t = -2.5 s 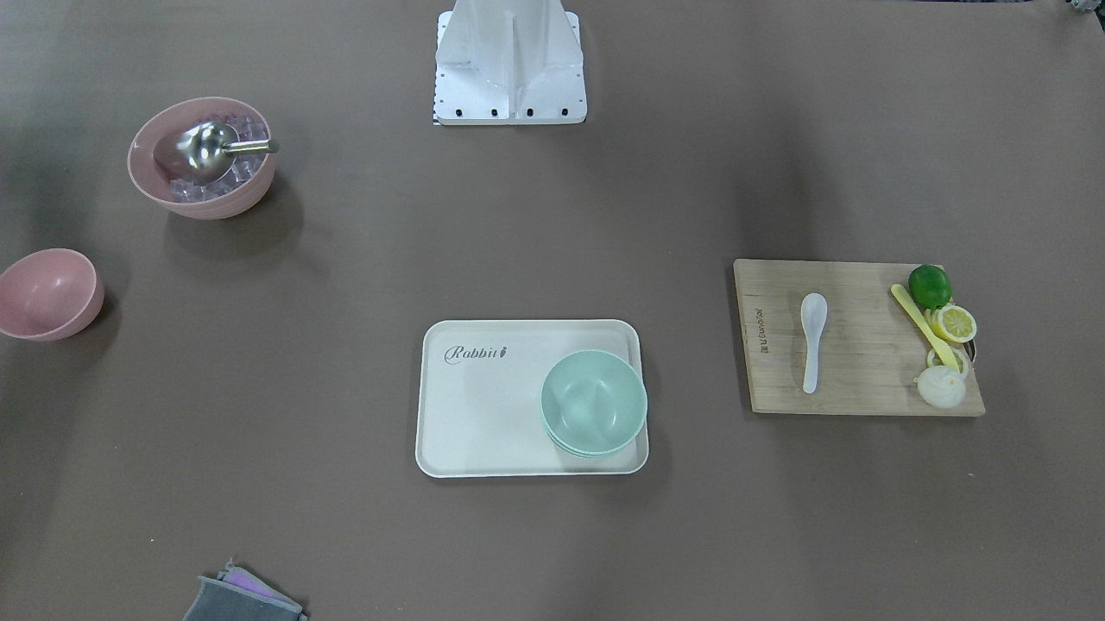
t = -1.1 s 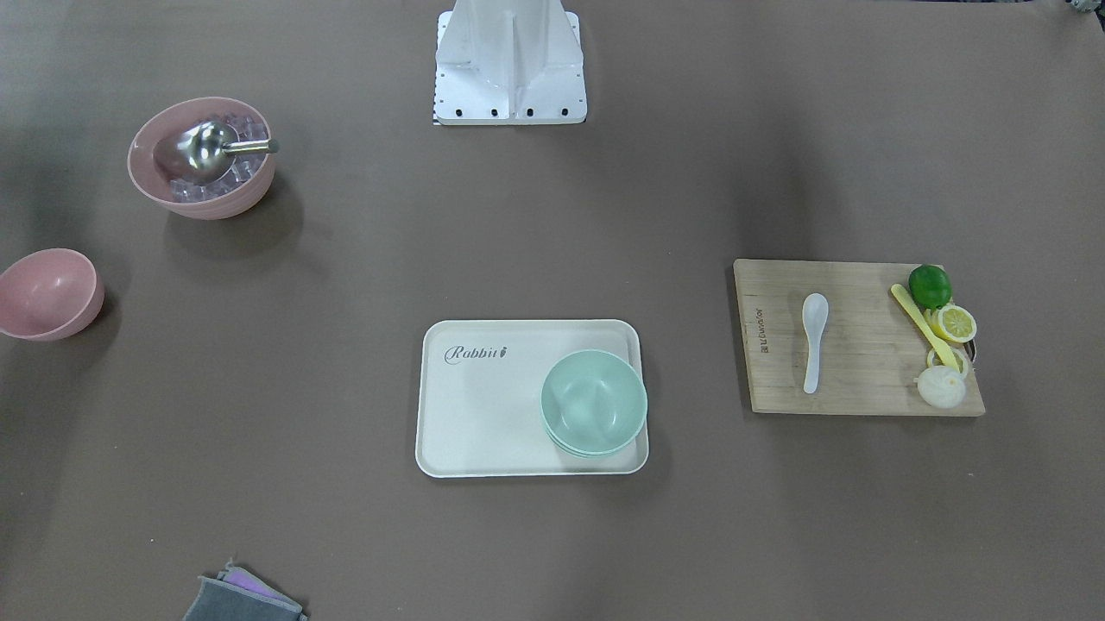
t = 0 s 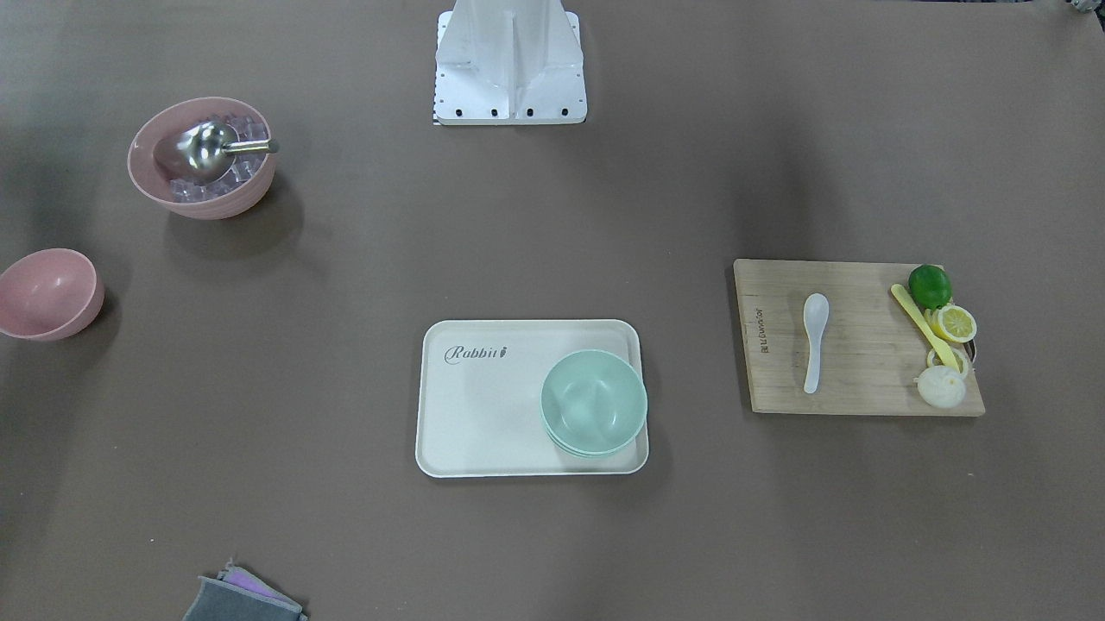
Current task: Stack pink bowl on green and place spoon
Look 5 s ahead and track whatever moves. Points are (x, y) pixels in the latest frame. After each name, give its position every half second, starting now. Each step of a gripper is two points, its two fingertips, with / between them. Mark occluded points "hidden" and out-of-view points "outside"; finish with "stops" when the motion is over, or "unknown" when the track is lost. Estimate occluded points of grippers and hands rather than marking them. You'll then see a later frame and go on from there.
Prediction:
small pink bowl: (48, 295) (48, 295) (48, 295) (48, 295) (48, 295) (48, 295) (48, 295) (50, 298) (53, 306) (56, 314) (67, 327)
robot's left gripper: outside outside outside outside outside outside/(1055, 274) (1067, 291)/(1001, 282) (1042, 297)/(977, 286) (1039, 299)/(973, 288) (944, 315)/(881, 300) (875, 333)/(815, 315)
robot's right gripper: outside outside outside outside outside outside (30, 301)/outside (27, 305)/outside (22, 306)/(19, 306) (26, 318)/(23, 318) (40, 348)/(38, 348)

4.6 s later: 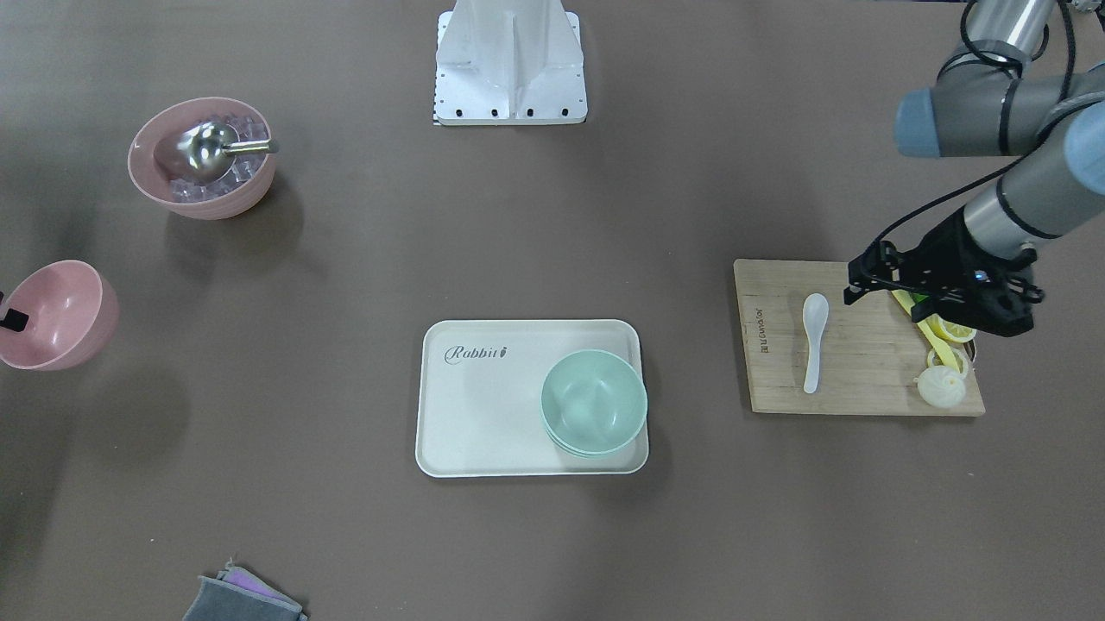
small pink bowl: (57, 316) (71, 331) (85, 346) (98, 361) (100, 359) (101, 357) (102, 355) (105, 351) (210, 344) (324, 338) (439, 332)
white spoon: (813, 336) (813, 336) (813, 336) (813, 336) (813, 336) (813, 336) (813, 336) (810, 336) (818, 335) (830, 334) (842, 333)
robot's left gripper: (913, 317)/(851, 300) (870, 341)/(814, 324) (850, 358)/(800, 343) (850, 363)/(799, 349) (851, 364)/(800, 351) (841, 362)/(795, 350) (830, 360)/(791, 350) (814, 355)/(795, 350) (808, 351)/(799, 349) (838, 343)/(829, 340) (849, 342)/(840, 339)
robot's right gripper: (28, 326)/(25, 326) (46, 355)/(44, 355) (63, 365)/(61, 366) (69, 366)/(67, 366) (71, 364)/(69, 365) (71, 364)/(69, 364) (73, 361)/(71, 362) (76, 358)/(74, 358) (85, 351)/(83, 352) (205, 339)/(203, 339) (399, 340)/(396, 340)

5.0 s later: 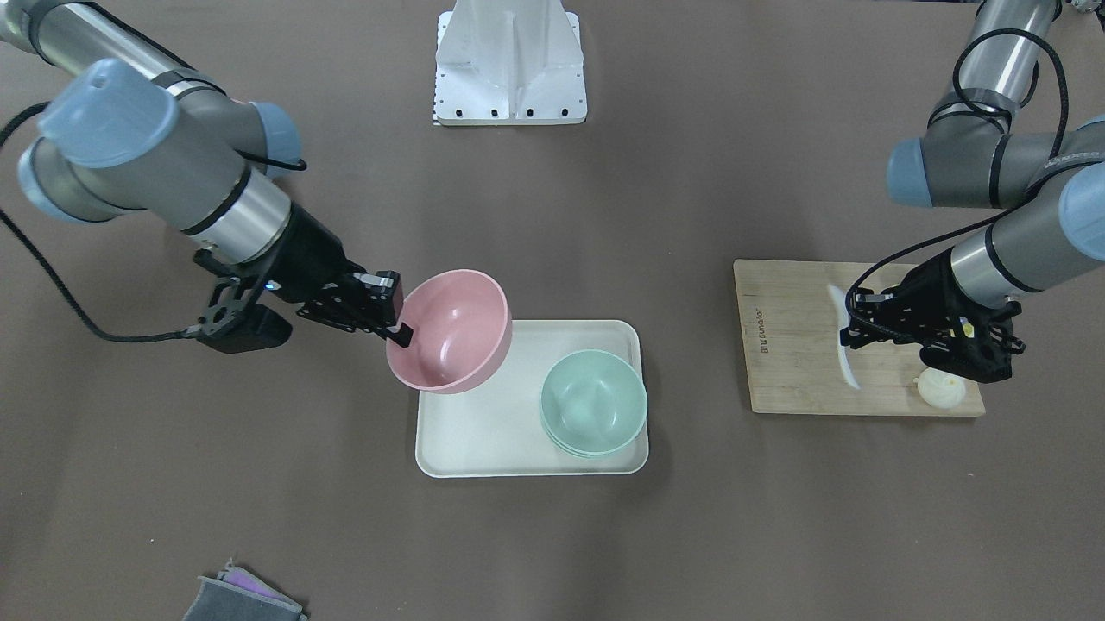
small pink bowl: (449, 331) (497, 348) (546, 365) (567, 373) (565, 373) (562, 373) (559, 374) (556, 374) (555, 374) (556, 373) (566, 372)
white spoon: (843, 333) (833, 343) (824, 353) (820, 357) (820, 357) (820, 357) (820, 357) (820, 357) (820, 357) (820, 357) (835, 352)
robot's left gripper: (849, 342)/(841, 340) (845, 343)/(845, 343) (844, 343)/(844, 343) (844, 343)/(844, 343) (841, 345)/(841, 345) (845, 361)/(821, 361) (853, 343)/(795, 350) (837, 337)/(787, 344) (828, 341)/(795, 345) (830, 343)/(798, 346) (835, 342)/(813, 344)
robot's right gripper: (411, 342)/(408, 342) (504, 381)/(501, 381) (520, 383)/(517, 384) (520, 382)/(517, 382) stops

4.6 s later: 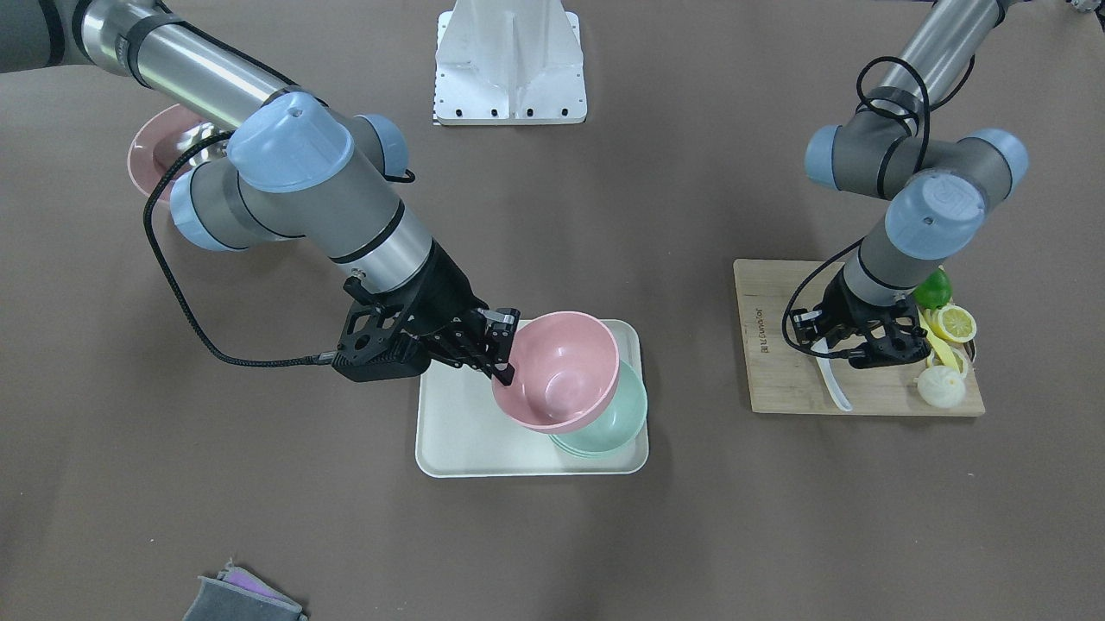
small pink bowl: (556, 373) (569, 371) (583, 370) (592, 373) (593, 389) (594, 398) stops
white spoon: (820, 357) (840, 351) (861, 344) (872, 341) (862, 346) (800, 370) (678, 415) (632, 417) (591, 419) stops
robot's left gripper: (828, 343)/(800, 346) (848, 337)/(827, 339) (873, 321)/(853, 323) (873, 321)/(853, 322) (870, 321)/(850, 322) (809, 336)/(787, 337) (667, 393)/(642, 392) (621, 390)/(596, 389) (619, 378)/(575, 376) (763, 389)/(697, 379) (1049, 368)/(972, 345)
robot's right gripper: (509, 381)/(506, 381) (512, 378)/(509, 378) (525, 374)/(522, 375) (554, 380)/(551, 381) (560, 389)/(534, 391) (537, 388)/(473, 392) (419, 400)/(353, 415) (375, 411)/(308, 429) (354, 418)/(287, 435) (308, 429)/(241, 441) (195, 426)/(128, 433)

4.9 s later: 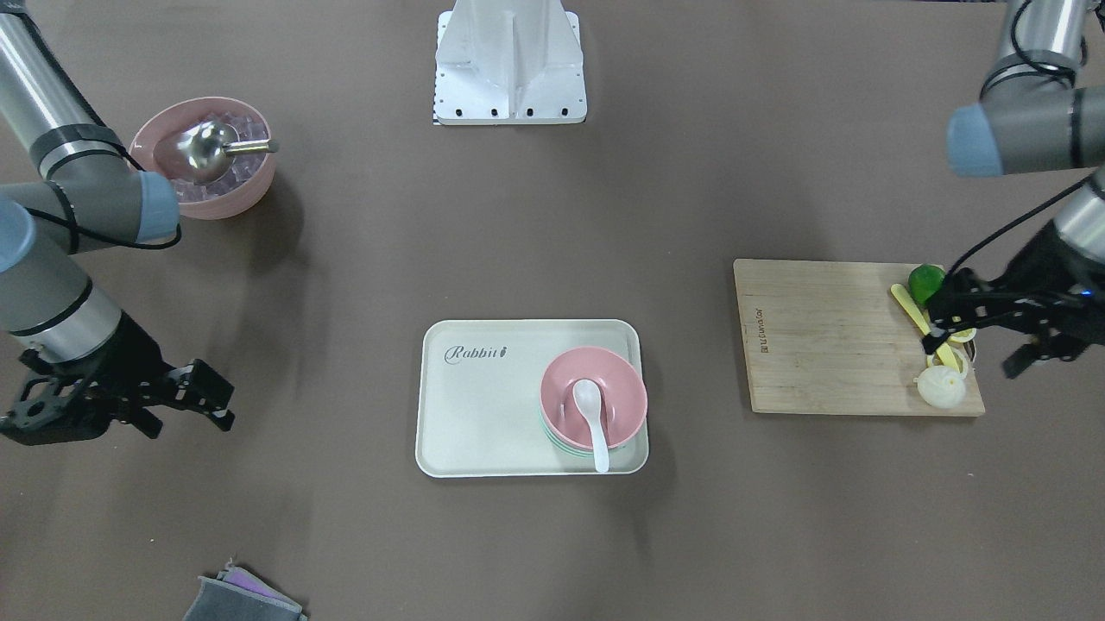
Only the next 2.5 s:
robot's left gripper: (995, 375)/(920, 353) outside/(1084, 315) outside outside outside outside
robot's right gripper: (231, 426)/(164, 433) (32, 388)/outside outside outside outside outside

